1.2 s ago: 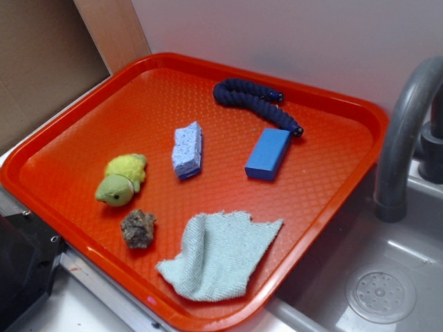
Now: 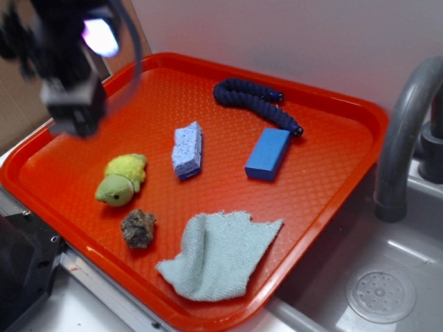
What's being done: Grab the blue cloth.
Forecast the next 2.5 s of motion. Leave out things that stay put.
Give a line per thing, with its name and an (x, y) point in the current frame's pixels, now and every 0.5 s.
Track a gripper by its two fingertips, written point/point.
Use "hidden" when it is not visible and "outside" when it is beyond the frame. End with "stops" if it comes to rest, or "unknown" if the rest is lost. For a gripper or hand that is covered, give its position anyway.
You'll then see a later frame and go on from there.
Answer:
light blue cloth: (219, 256) (219, 256) (219, 256) (223, 256) (234, 255) (218, 246)
robot's right gripper: (141, 73)/(116, 138) (201, 161)/(140, 205) (222, 191)/(158, 215) (235, 221)/(178, 249) (246, 225)/(218, 243) (215, 205)/(204, 217)

